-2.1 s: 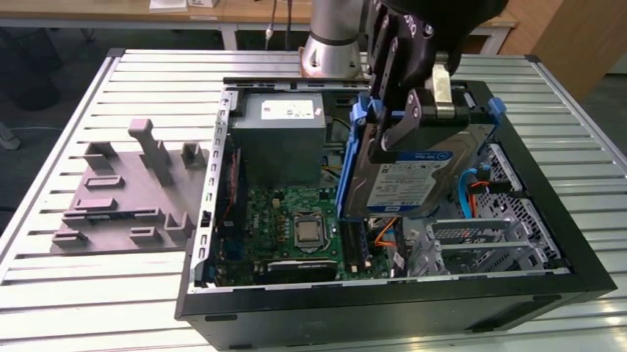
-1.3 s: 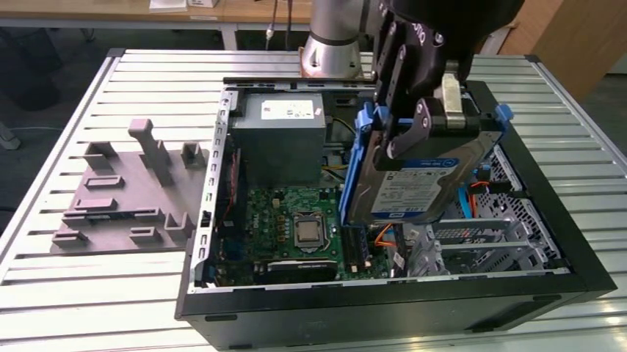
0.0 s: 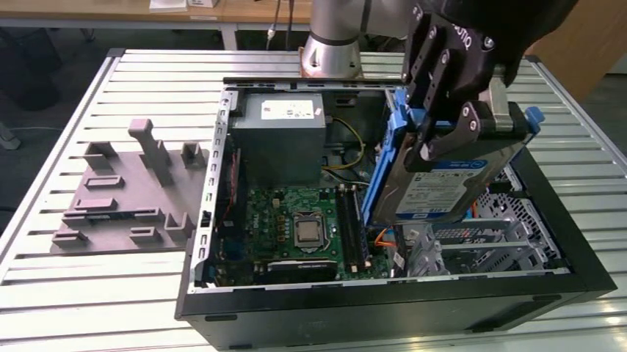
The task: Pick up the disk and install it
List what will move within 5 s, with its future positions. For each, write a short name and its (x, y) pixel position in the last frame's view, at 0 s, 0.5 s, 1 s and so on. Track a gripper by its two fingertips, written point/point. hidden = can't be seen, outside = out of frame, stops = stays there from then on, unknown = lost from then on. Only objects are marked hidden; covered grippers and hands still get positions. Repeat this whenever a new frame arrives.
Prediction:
hard disk in blue caddy: (444, 169) (448, 172) (457, 172) (466, 173) (469, 174) (471, 176) (482, 178) (488, 179) (494, 179) (503, 179) (511, 179)
gripper: (409, 140)/(417, 164) (413, 144)/(420, 168) (423, 144)/(431, 168) (433, 145)/(442, 169) (434, 146)/(443, 170) (437, 148)/(446, 173) (447, 149)/(457, 173) (455, 150)/(465, 174) (456, 150)/(467, 174) (466, 150)/(477, 174) (475, 150)/(487, 174)

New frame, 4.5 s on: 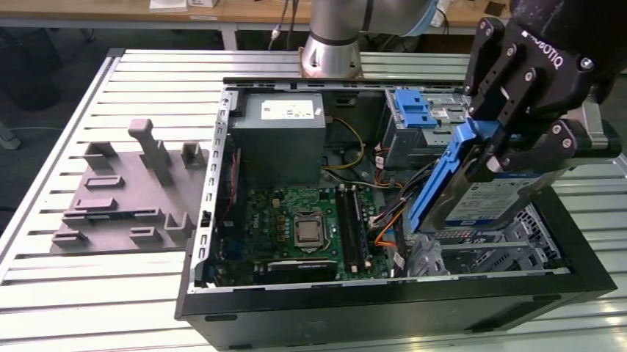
hard disk in blue caddy: (503, 179) (511, 179) (516, 179) (519, 180) (524, 181) (527, 181) (529, 182) (528, 184) (527, 185) stops
gripper: (466, 150)/(477, 174) (475, 150)/(487, 174) (478, 150)/(489, 174) (482, 151)/(494, 175) (488, 152)/(500, 175) (493, 153)/(505, 176) (495, 154)/(507, 178) (494, 156)/(506, 179) (494, 159)/(506, 183) stops

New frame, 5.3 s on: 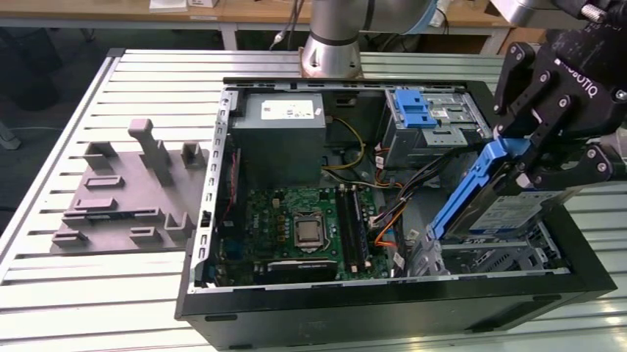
hard disk in blue caddy: (524, 190) (523, 192) (521, 194) (519, 196) (518, 198) (516, 200) (514, 203) (511, 206) (509, 209) (506, 211) (503, 214)
gripper: (492, 164)/(504, 188) (491, 166)/(503, 190) (490, 168)/(501, 192) (488, 170)/(500, 194) (487, 173)/(498, 196) (485, 176)/(496, 199) (483, 179)/(494, 203) (481, 183)/(491, 206) (479, 186)/(489, 209) (477, 189)/(487, 212) (475, 192)/(484, 215)

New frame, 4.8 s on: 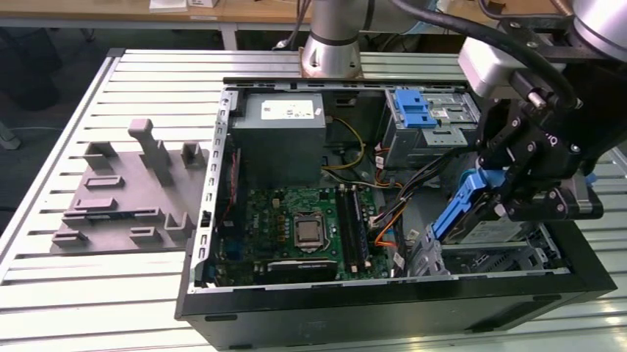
hard disk in blue caddy: (505, 213) (502, 215) (499, 218) (497, 220) (494, 222) (492, 224) (490, 226) (488, 228) (487, 230) stops
gripper: (476, 191)/(485, 214) (474, 194)/(483, 217) (472, 197)/(481, 220) (471, 200)/(480, 222) (469, 202)/(478, 224) (468, 205)/(477, 227) (466, 207)/(475, 229) (464, 210)/(473, 232) (463, 212)/(471, 234) (461, 214)/(470, 236) (460, 216)/(468, 238)

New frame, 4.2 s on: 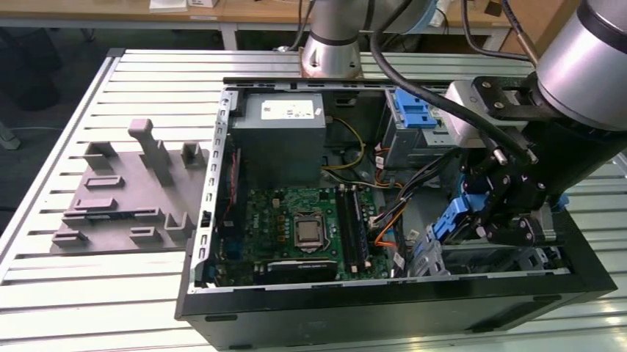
hard disk in blue caddy: (486, 231) (485, 232) (484, 234) (483, 236) (482, 237) (482, 237) (473, 245) (468, 249) stops
gripper: (462, 213)/(471, 235) (461, 215)/(469, 237) (459, 217)/(467, 239) (458, 219)/(466, 241) (458, 220)/(465, 241) (458, 220)/(465, 241) (457, 217)/(467, 244) (456, 214)/(468, 247) (457, 218)/(466, 244) (459, 226)/(463, 236) (461, 230)/(461, 231)

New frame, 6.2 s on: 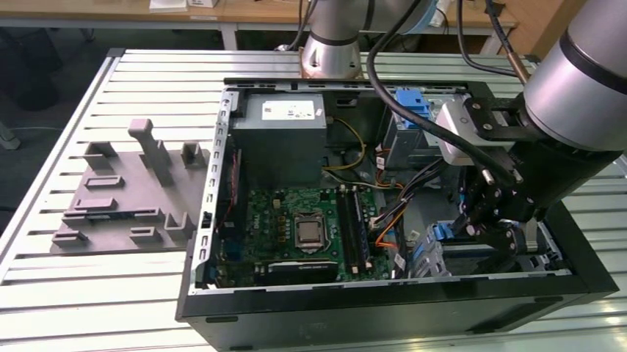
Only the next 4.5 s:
gripper: (461, 231)/(461, 231) (464, 231)/(464, 231) (471, 230)/(471, 231) (473, 228)/(473, 229) (476, 224)/(477, 224) (481, 223)/(482, 223) (489, 222)/(489, 222) (491, 218)/(492, 219) (494, 216)/(494, 216) (503, 212)/(503, 213)

